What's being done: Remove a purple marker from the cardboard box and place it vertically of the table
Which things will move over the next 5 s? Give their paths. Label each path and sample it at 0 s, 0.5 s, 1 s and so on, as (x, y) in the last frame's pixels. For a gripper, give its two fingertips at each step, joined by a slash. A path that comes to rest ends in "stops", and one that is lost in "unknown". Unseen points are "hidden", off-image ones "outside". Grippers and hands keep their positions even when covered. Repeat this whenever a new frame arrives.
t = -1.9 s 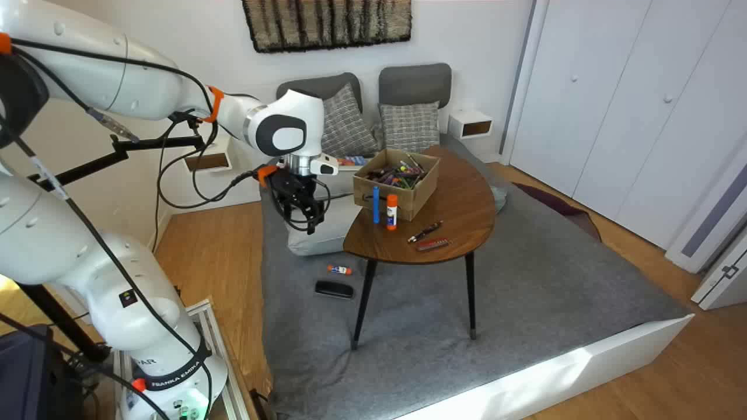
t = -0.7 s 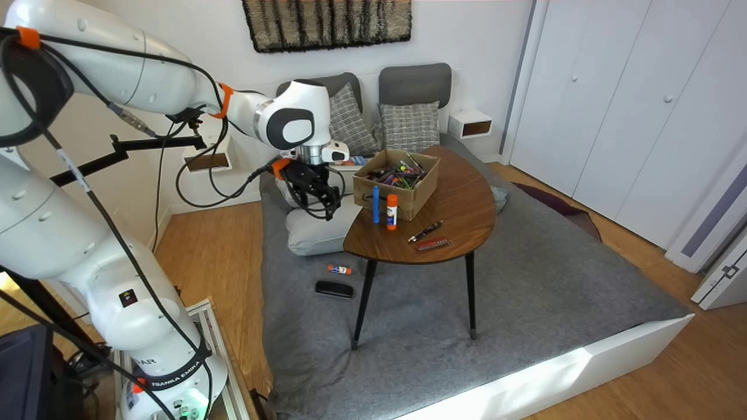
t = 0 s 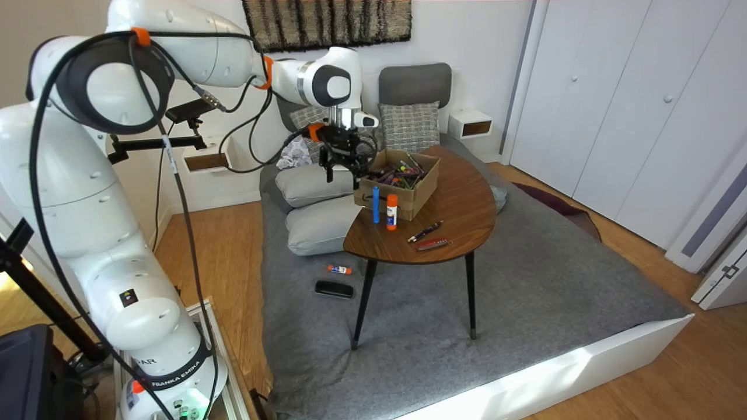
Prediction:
gripper: (357, 189)/(332, 183) (381, 166)/(354, 163) (386, 166)/(359, 163) (399, 171)/(371, 169) (393, 181)/(371, 178) (392, 185)/(374, 183) (394, 188)/(377, 186) (392, 189)/(382, 188) (396, 187)/(383, 186) (395, 185)/(389, 184) (395, 183)/(390, 182)

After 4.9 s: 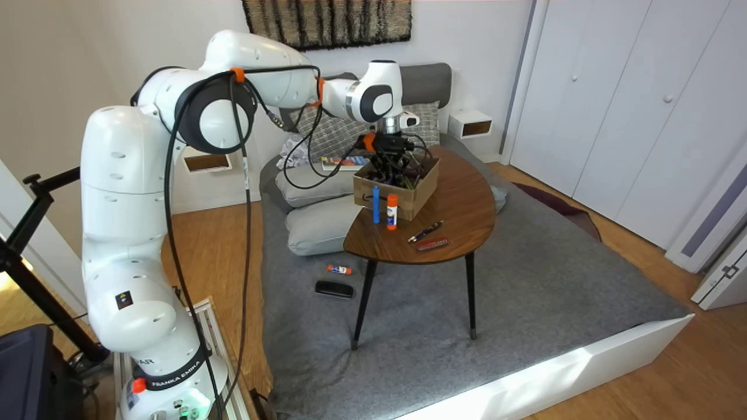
purple marker: (389, 181) (390, 167) (389, 153) (388, 140) (390, 150) (393, 166) (387, 184) (385, 187) (384, 194) stops
gripper: (395, 184)/(390, 183) (398, 166)/(393, 165) (398, 142)/(393, 142) (397, 133)/(392, 133) (408, 162)/(404, 162) (405, 164)/(402, 163) (395, 184)/(392, 182) (395, 184)/(392, 183) (391, 191)/(389, 190) (391, 197)/(389, 196) (388, 191)/(387, 190)

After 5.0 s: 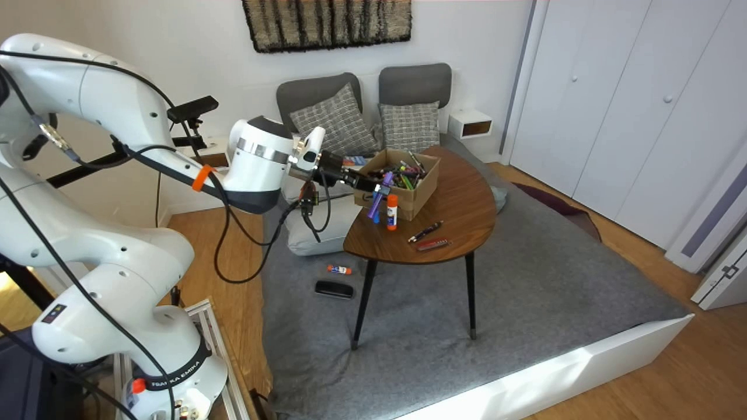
purple marker: (382, 195) (378, 206) (383, 211) (387, 215) (387, 217) (381, 217) (375, 217) (371, 219) (373, 223) stops
gripper: (388, 191)/(387, 190) (382, 196)/(381, 193) (389, 208)/(389, 204) (393, 209)/(393, 205) (394, 212)/(394, 208) (386, 214)/(386, 210) (377, 210)/(377, 207) (376, 214)/(376, 211) (378, 220)/(378, 217) stops

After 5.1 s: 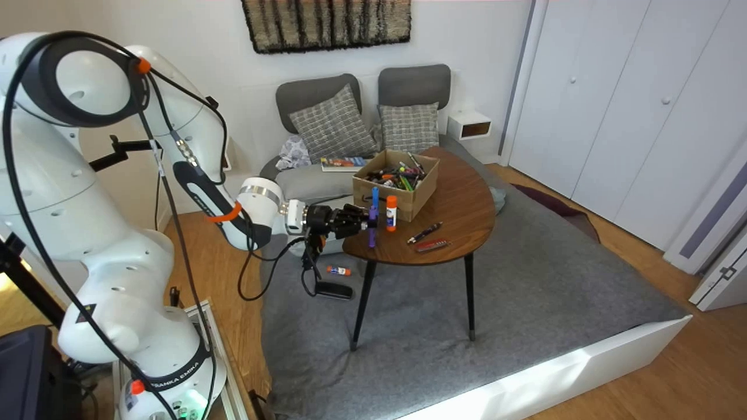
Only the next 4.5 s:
gripper: (377, 221)/(378, 217) (378, 217)/(379, 213) (378, 218)/(379, 214) (379, 219)/(379, 215) (377, 222)/(379, 213) (376, 224)/(377, 212) (368, 227)/(367, 209) (363, 214)/(360, 195) (360, 178)/(353, 161) (354, 149)/(345, 131)

